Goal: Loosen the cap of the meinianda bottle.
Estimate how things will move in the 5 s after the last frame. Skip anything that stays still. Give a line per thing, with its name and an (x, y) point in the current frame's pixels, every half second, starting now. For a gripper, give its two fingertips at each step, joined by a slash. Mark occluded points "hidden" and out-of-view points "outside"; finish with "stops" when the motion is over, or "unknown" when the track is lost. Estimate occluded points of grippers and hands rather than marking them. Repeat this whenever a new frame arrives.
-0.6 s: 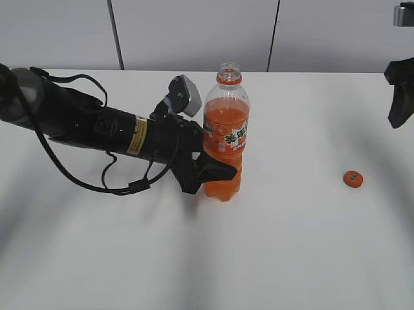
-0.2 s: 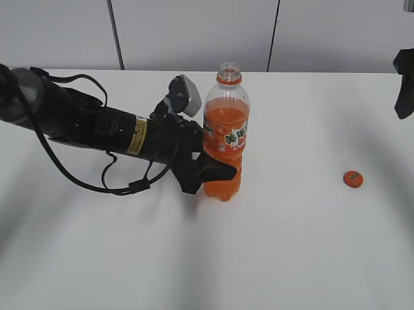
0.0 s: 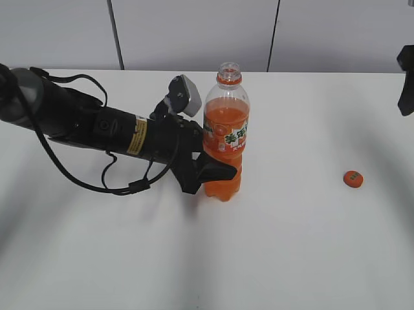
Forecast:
robot's left gripper: (223, 146)/(231, 162) (222, 144)/(231, 165) (208, 149)/(215, 170) (163, 111)/(175, 128) (58, 51)/(84, 64) outside/(19, 38) outside outside outside outside outside

